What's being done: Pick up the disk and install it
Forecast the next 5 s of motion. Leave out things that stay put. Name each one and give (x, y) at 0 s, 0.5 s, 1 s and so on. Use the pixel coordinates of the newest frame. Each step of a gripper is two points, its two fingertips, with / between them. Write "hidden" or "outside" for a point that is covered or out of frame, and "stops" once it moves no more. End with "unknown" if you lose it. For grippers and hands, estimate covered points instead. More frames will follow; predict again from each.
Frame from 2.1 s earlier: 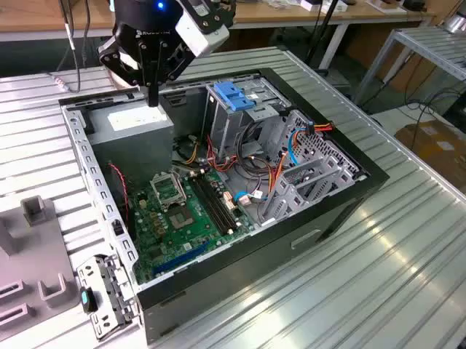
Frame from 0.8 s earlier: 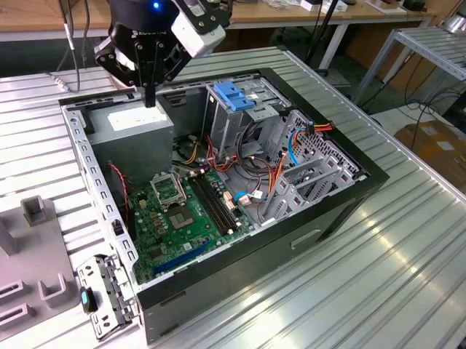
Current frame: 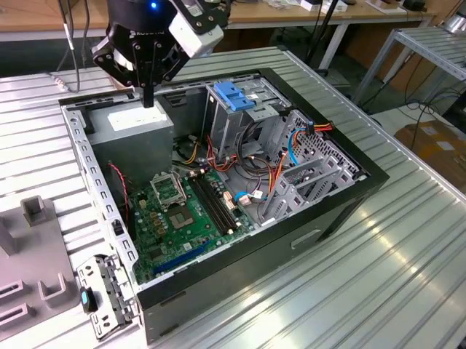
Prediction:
gripper: (150, 106)/(150, 106) (149, 107)/(148, 107) (148, 107)/(147, 107) (147, 107)/(146, 107) (145, 107)/(145, 107) (144, 108)/(143, 108) (141, 108)/(141, 108) (139, 109)/(138, 109) (136, 109)/(136, 109) (132, 110)/(132, 110) (130, 111)/(129, 111)

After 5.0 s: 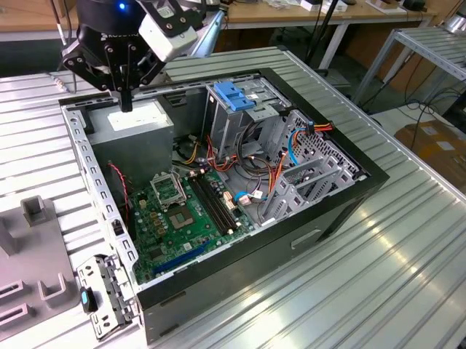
gripper: (130, 111)/(129, 111) (127, 111)/(127, 111) (125, 112)/(124, 112) (122, 112)/(121, 113) (120, 113)/(119, 113) (117, 113)/(117, 113) (115, 114)/(115, 114) (113, 114)/(113, 114) (111, 115)/(110, 115) (107, 116)/(106, 116) (104, 116)/(103, 116)

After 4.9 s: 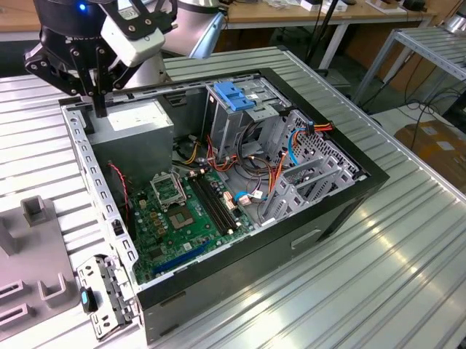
gripper: (104, 116)/(104, 116) (102, 117)/(101, 117) (100, 117)/(99, 117) (97, 118)/(96, 118) (94, 119)/(94, 119) (89, 120)/(89, 120) (80, 122)/(79, 122) (71, 124)/(71, 124) (65, 125)/(64, 125) (58, 126)/(58, 127) (50, 128)/(49, 129)

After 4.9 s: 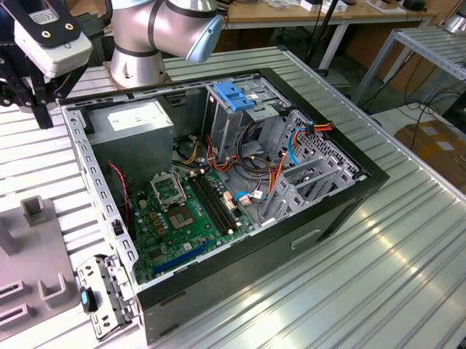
gripper: (51, 128)/(51, 128) (43, 130)/(42, 130) (37, 131)/(36, 131) (30, 133)/(29, 133) (21, 135)/(20, 135) (12, 137)/(11, 137) (5, 139)/(4, 139) outside outside outside outside

